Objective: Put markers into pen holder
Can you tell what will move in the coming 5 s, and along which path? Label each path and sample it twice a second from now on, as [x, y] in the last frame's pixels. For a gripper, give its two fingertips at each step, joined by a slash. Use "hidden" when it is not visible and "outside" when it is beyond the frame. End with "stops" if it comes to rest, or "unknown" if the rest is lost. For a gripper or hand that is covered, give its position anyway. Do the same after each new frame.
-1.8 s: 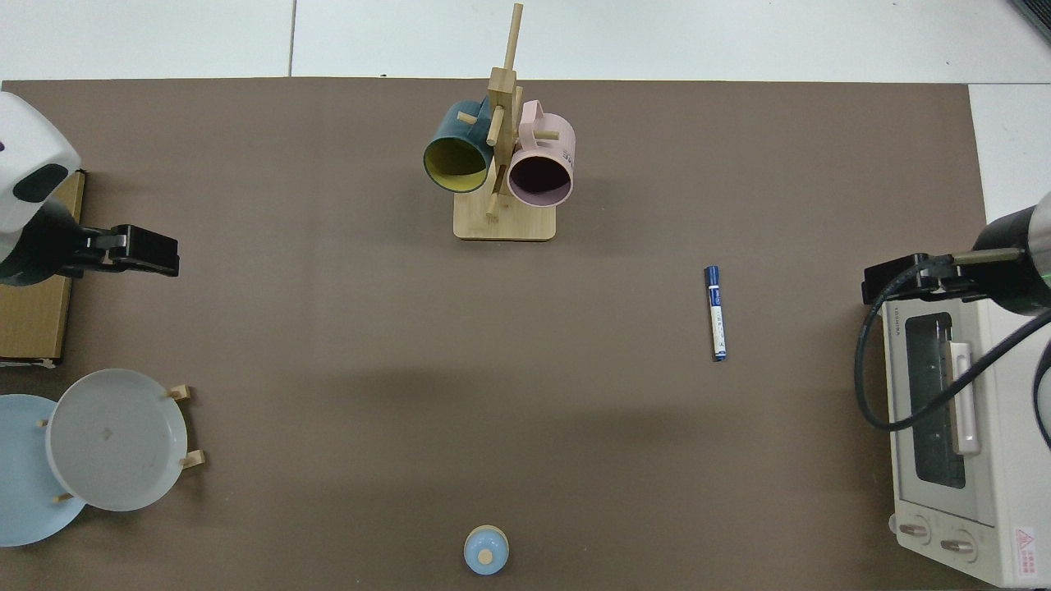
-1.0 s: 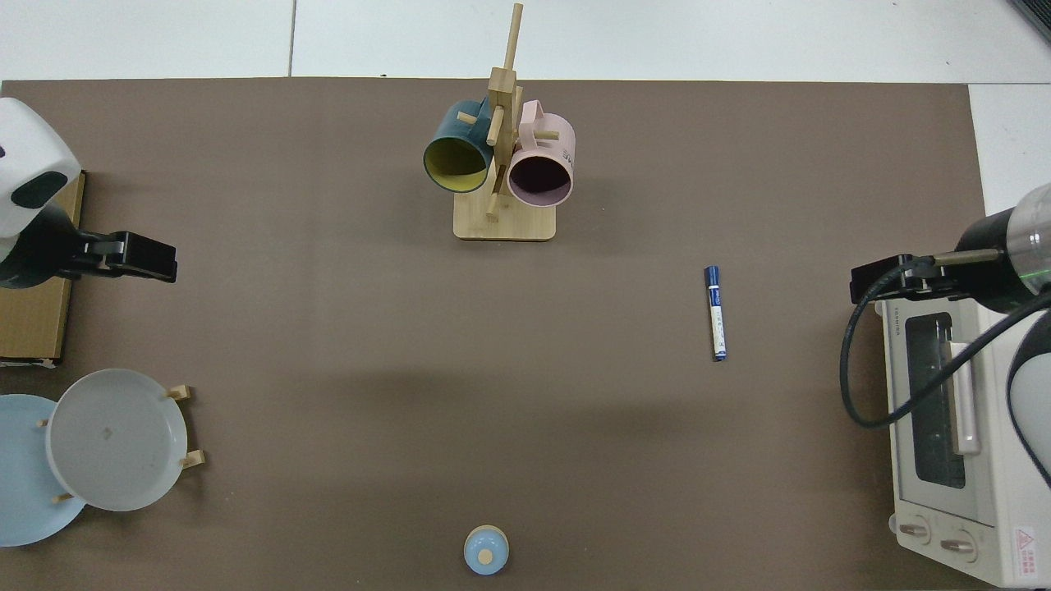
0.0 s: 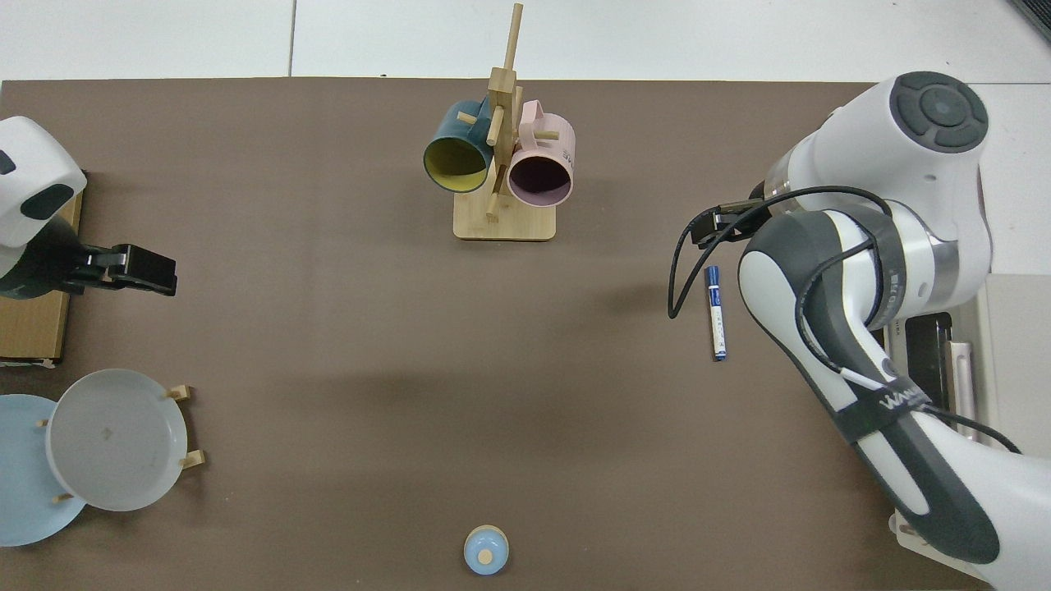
blue and white marker: [716, 312] [716, 312] [716, 312] hidden hidden hidden [673, 325] [599, 342] [521, 360] [468, 370] [433, 373]
robot's left gripper: [170, 287]/[83, 287] [173, 291]/[88, 291] [175, 294]/[90, 294] [175, 294]/[90, 294] [175, 294]/[90, 294] [178, 293]/[93, 293] [180, 291]/[95, 275] [197, 305]/[129, 263] [238, 323]/[186, 264] [305, 358]/[260, 290] [369, 405]/[329, 331]
robot's right gripper: [767, 238]/[702, 243] [752, 263]/[693, 268] [743, 281]/[689, 285] [732, 284]/[694, 284] [714, 283]/[704, 283] [716, 274]/[705, 273] [686, 284]/[674, 282] [620, 305]/[608, 299] [557, 325]/[546, 315] [508, 347]/[500, 335] [480, 355]/[473, 342]

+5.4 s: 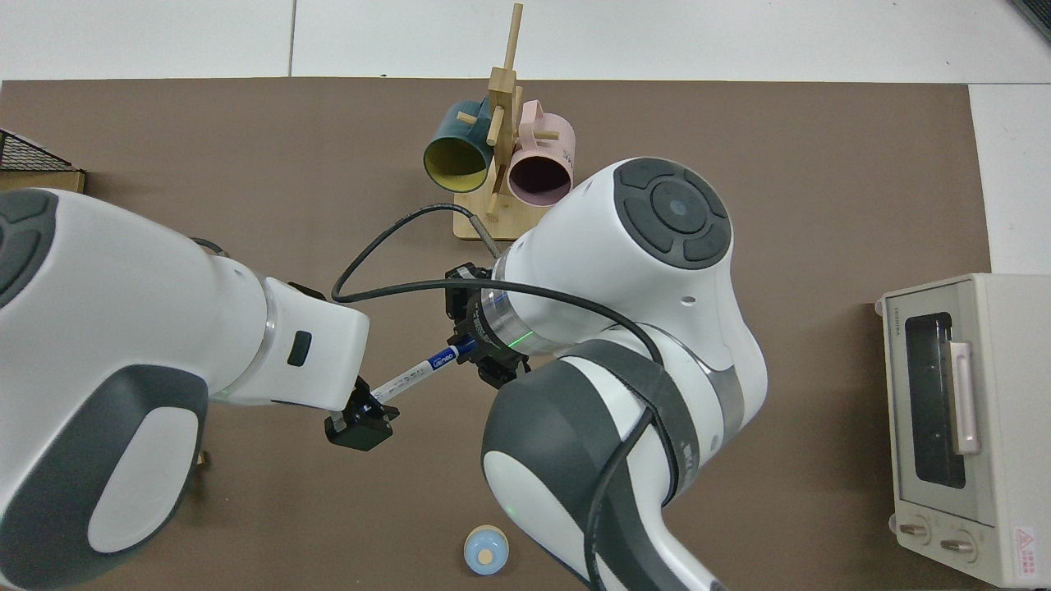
blue and white marker: [422, 371] [421, 368] [420, 365] [420, 365] [401, 356] [335, 328] [243, 304] [128, 296] hidden hidden hidden
robot's left gripper: [390, 414]/[352, 340] [402, 417]/[367, 353] [393, 393]/[385, 380] [396, 398]/[388, 384] [376, 392]/[368, 380] [303, 360]/[294, 348] [222, 338]/[211, 327] [83, 331]/[72, 318] outside outside outside
robot's right gripper: [463, 358]/[456, 344] [462, 357]/[455, 344] [458, 356]/[451, 342] [465, 366]/[443, 317] [590, 350]/[534, 284] [738, 313]/[658, 291] [868, 277]/[774, 296] [896, 296]/[802, 311] [896, 296]/[807, 300] [896, 297]/[807, 299] [906, 296]/[817, 296]

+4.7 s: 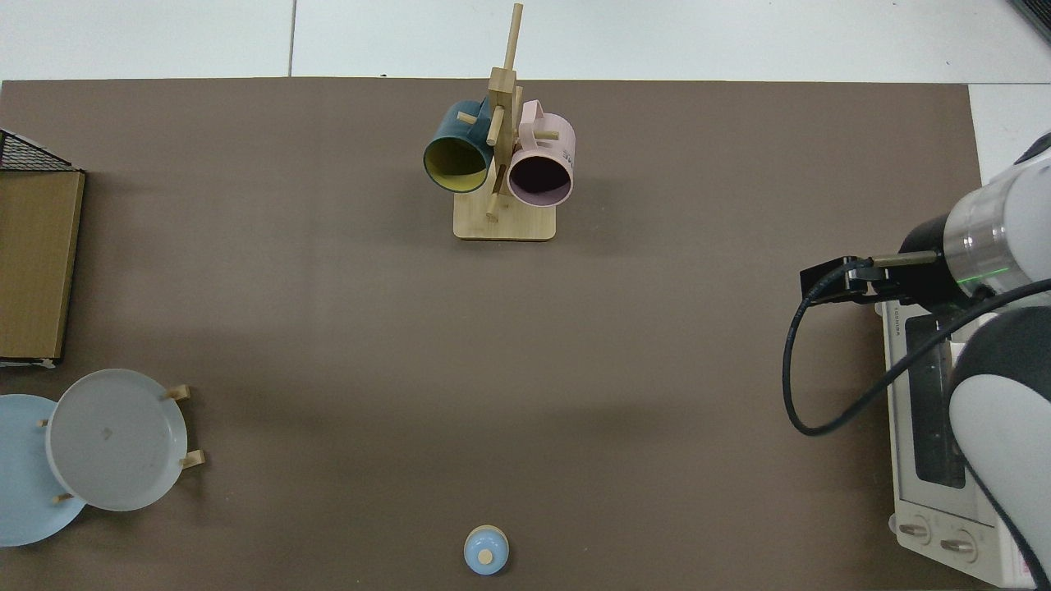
robot's left gripper: outside outside outside outside outside outside outside [92, 280]/[7, 237] [177, 276]/[84, 273] [169, 280]/[73, 280] [183, 280]/[89, 280]

